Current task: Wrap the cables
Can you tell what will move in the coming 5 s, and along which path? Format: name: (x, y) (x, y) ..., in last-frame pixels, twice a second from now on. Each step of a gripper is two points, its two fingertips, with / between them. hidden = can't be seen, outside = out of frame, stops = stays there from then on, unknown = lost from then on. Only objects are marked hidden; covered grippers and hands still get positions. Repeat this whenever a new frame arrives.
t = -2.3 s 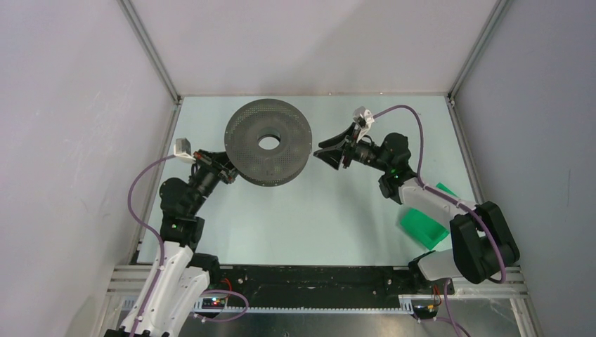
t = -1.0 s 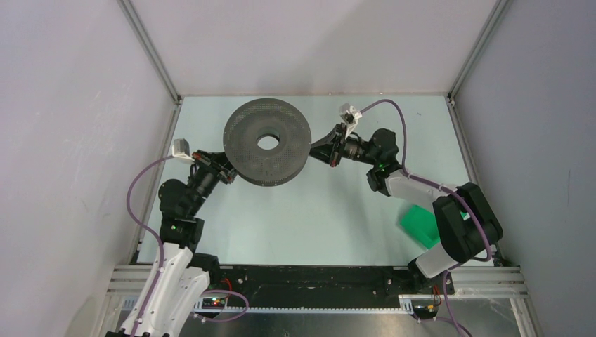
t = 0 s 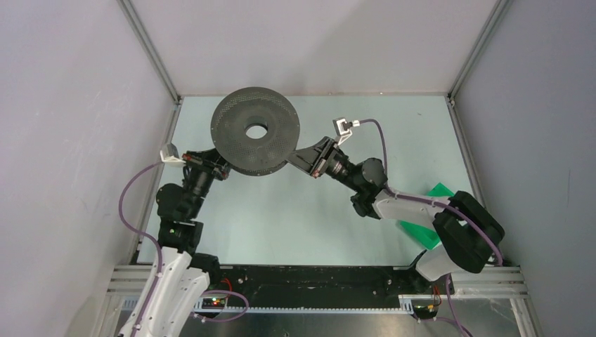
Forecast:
dark grey cable spool: (255, 131) (253, 127) (249, 123) (249, 124) (251, 126) (253, 128) (255, 128) (257, 128) (264, 129) (279, 134) (295, 137)
robot's left gripper: (237, 140)/(237, 140) (237, 138)/(237, 138) (233, 134)/(233, 134) (234, 135)/(234, 135) (236, 138)/(236, 138) (238, 140)/(238, 140) (239, 139)/(239, 139) (241, 140)/(241, 140) (243, 136)/(243, 136) (261, 143)/(261, 143) (278, 140)/(278, 140)
robot's right gripper: (283, 153)/(283, 153) (270, 135)/(270, 135) (264, 126)/(264, 126) (256, 137)/(256, 137) (262, 139)/(262, 139) (269, 140)/(270, 140) (275, 139)/(277, 140) (282, 141)/(286, 142) (306, 150)/(311, 151) (338, 164)/(350, 162) (354, 181)/(378, 177)

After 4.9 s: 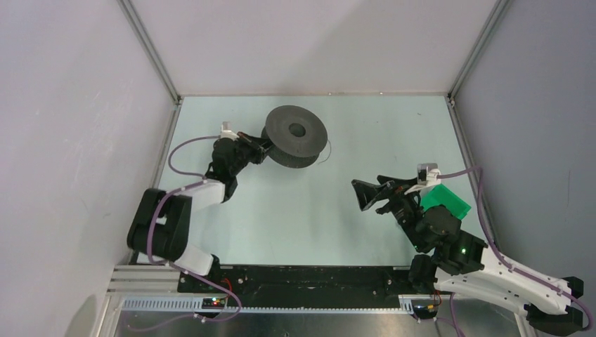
dark grey cable spool: (294, 137) (304, 138) (305, 138) (295, 141) (293, 142) (292, 142) (290, 142) (289, 142) (289, 140) (297, 144) (299, 149)
robot's left gripper: (277, 140)/(277, 140) (289, 140)/(289, 140) (290, 140)/(290, 140) (281, 143)/(281, 143) (276, 142)/(276, 142) (275, 143)/(275, 143) (274, 143)/(274, 143) (273, 143)/(273, 143) (273, 141)/(273, 141) (284, 147)/(284, 147) (284, 152)/(284, 149)
robot's right gripper: (353, 180)/(377, 176) (357, 185)/(383, 180) (358, 182)/(385, 179) (362, 168)/(385, 169) (348, 143)/(357, 146) (325, 142)/(333, 145) (318, 141)/(327, 145) (323, 149)/(323, 149) (318, 151)/(318, 151) (309, 159)/(309, 159) (312, 157)/(312, 157)

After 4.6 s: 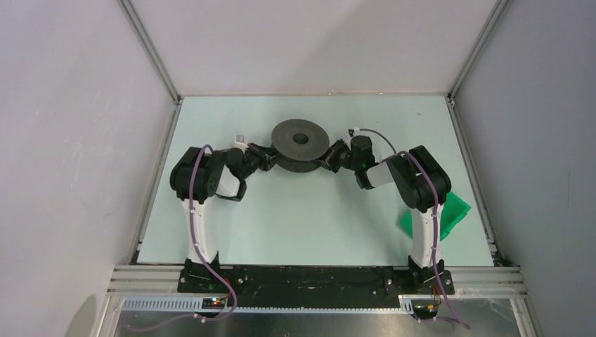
dark grey cable spool: (300, 145) (299, 150) (296, 155) (293, 159) (292, 163) (289, 166) stops
robot's left gripper: (285, 149)/(285, 149) (284, 154)/(284, 151) (282, 163)/(282, 157) (279, 169)/(279, 161) (276, 175)/(275, 166) (273, 181)/(271, 171) (270, 183)/(268, 172) (260, 186)/(257, 174) (250, 176)/(246, 165) (245, 168)/(242, 157) (246, 162)/(243, 151)
robot's right gripper: (310, 158)/(310, 158) (312, 157)/(312, 157) (311, 158)/(311, 158) (309, 165)/(309, 165) (307, 172)/(307, 172) (304, 174)/(304, 174) (302, 175)/(302, 175) (306, 176)/(306, 176) (298, 179)/(298, 179) stops

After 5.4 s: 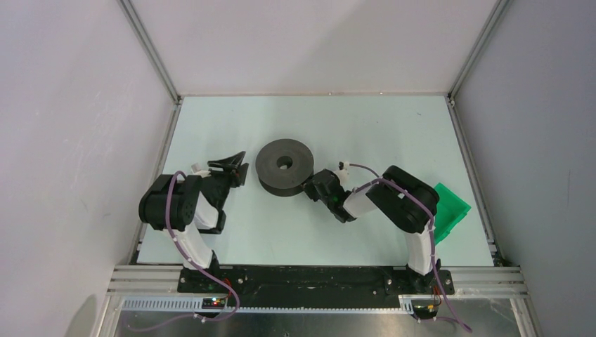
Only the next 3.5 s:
robot's left gripper: (246, 162)/(243, 151) (246, 161)/(243, 150) (246, 160)/(243, 150) (242, 155)/(239, 145) (234, 131)/(238, 121) (245, 138)/(264, 142) (246, 156)/(266, 168) unknown
robot's right gripper: (299, 180)/(299, 181) (300, 178)/(302, 180) (302, 177)/(303, 179) (312, 168)/(314, 170) (335, 148)/(349, 152) (352, 170)/(378, 167) (356, 178)/(383, 176) unknown

